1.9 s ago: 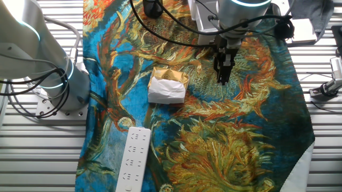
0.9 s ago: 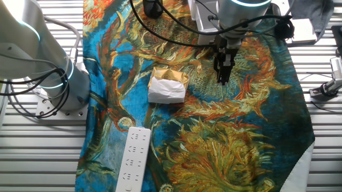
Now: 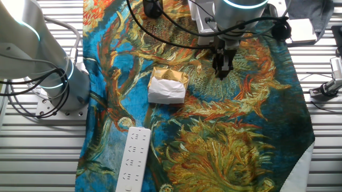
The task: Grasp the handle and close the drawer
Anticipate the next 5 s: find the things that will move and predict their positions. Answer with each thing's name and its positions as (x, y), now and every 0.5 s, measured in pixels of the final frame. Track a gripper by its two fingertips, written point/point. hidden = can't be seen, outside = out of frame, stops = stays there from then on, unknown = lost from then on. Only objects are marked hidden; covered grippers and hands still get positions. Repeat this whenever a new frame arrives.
gripper: (217, 60)/(219, 78) (217, 67)/(218, 72) (218, 69)/(218, 69) (218, 69)/(218, 69) (216, 69)/(216, 69) (217, 70)/(217, 70) (226, 71)/(226, 71) (243, 66)/(243, 66) (247, 61)/(247, 61) (241, 53)/(241, 53) (238, 54)/(238, 54)

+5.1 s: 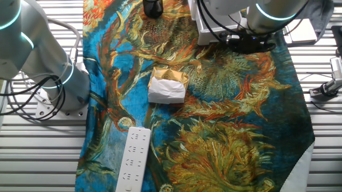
gripper: (238, 54)/(238, 54) (237, 55)/(237, 55) (237, 55)/(237, 55) (237, 55)/(237, 55) (237, 55)/(237, 55) (237, 55)/(237, 55) (236, 53)/(238, 53) (230, 44)/(236, 44) (228, 42)/(234, 42) (224, 42)/(234, 42) (221, 42)/(230, 42)

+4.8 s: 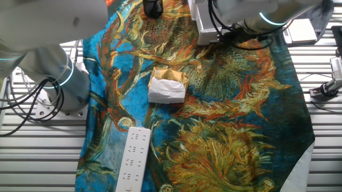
gripper: (222, 41)/(232, 41) (222, 41)/(228, 41) (223, 39)/(227, 39) (220, 39)/(231, 40) (218, 42)/(233, 41) (218, 42)/(233, 42) (215, 43)/(231, 43) (217, 43)/(229, 43) (219, 41)/(225, 41) (218, 38)/(223, 38) (216, 35)/(222, 35)

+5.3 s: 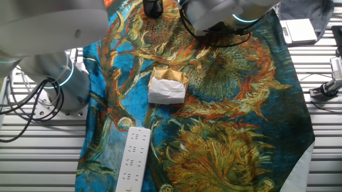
white plastic drawer: (214, 15) (213, 13) (213, 11) (212, 8) (211, 6) (211, 5) (211, 5) (211, 5) (210, 5) (210, 5) hidden
gripper: (216, 33)/(221, 33) (215, 30)/(220, 31) (214, 27)/(219, 27) (213, 24)/(218, 24) (212, 21)/(217, 22) (212, 21)/(217, 21) (212, 20)/(217, 21) (211, 21)/(218, 21) (207, 21)/(224, 22) (205, 24)/(224, 25) (207, 24)/(222, 24)

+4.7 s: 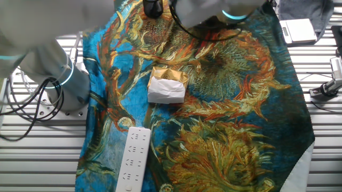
gripper: (207, 24)/(222, 25) (207, 24)/(222, 24) (209, 24)/(219, 24) (209, 23)/(219, 24) (212, 22)/(217, 22) (212, 20)/(217, 21) (212, 20)/(217, 20) (213, 20)/(215, 20) (212, 20)/(217, 20) (212, 19)/(216, 19) (214, 18)/(214, 18)

